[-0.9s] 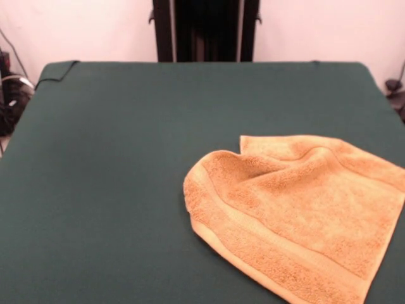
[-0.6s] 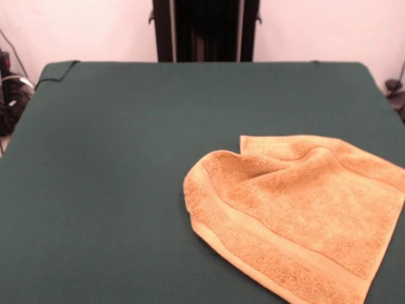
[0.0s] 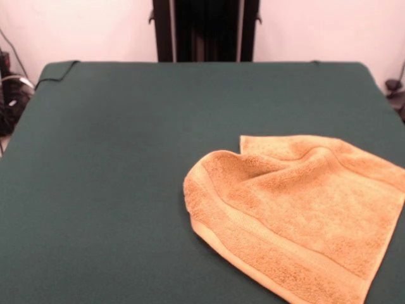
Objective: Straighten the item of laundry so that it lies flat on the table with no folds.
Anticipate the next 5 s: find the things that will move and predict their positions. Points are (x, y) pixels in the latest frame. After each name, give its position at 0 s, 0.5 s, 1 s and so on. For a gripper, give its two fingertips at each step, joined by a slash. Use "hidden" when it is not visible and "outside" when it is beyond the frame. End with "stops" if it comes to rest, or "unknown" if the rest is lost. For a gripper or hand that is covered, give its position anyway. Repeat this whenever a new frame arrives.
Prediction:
black two-finger robot gripper: outside outside outside (172, 54)/(180, 57) (178, 81)/(185, 84) (193, 92)/(200, 95) (191, 89)/(199, 92) (188, 93)/(196, 96) (176, 91)/(185, 92) (149, 69)/(158, 68) (141, 47)/(151, 47)

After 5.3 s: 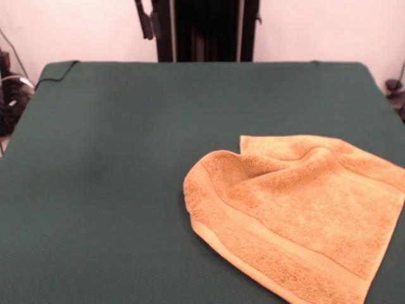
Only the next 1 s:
black two-finger robot gripper: (149, 39)/(158, 38) (161, 38)/(170, 36) (166, 38)/(175, 36)

